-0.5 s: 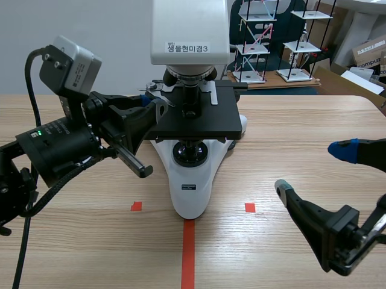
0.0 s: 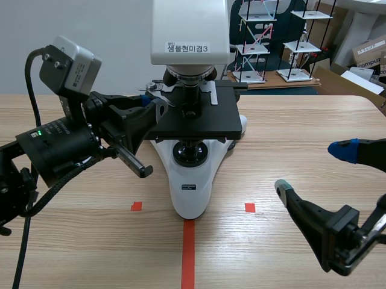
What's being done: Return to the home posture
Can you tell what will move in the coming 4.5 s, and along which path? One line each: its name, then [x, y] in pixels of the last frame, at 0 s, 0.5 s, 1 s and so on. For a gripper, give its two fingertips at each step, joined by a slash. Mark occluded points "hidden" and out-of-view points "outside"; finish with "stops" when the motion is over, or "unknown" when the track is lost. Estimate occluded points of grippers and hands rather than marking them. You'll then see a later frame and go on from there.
robot's left gripper: [163, 104]/[163, 104] [163, 104]/[163, 104] [159, 109]/[159, 109] [84, 142]/[105, 159] [15, 155]/[72, 204] stops

